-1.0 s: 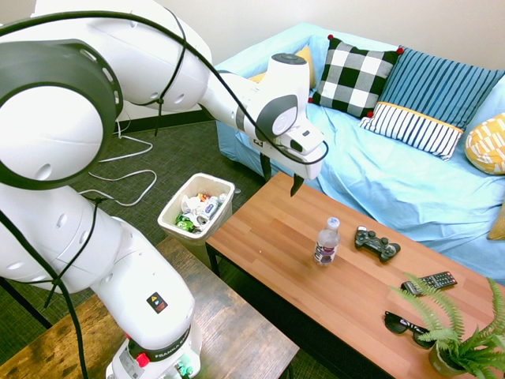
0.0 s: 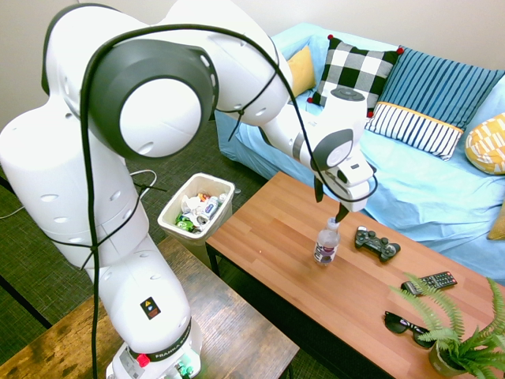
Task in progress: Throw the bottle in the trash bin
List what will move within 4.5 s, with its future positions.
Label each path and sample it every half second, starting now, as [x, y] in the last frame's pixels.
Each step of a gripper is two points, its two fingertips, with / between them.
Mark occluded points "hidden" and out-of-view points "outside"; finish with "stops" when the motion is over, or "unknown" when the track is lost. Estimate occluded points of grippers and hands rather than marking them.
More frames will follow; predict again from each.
clear plastic water bottle: [327, 243] [327, 243] [327, 243] [327, 243] [326, 236] [310, 203] [245, 157] [201, 165] [195, 176] [196, 170]
gripper: [339, 221]/[322, 202] [341, 240]/[326, 221] [340, 240]/[325, 221] [339, 239]/[326, 222] [335, 234]/[327, 224] [325, 193]/[318, 187] [251, 144]/[245, 140] [194, 153]/[188, 150] [192, 164]/[188, 161] [204, 165]/[197, 160]

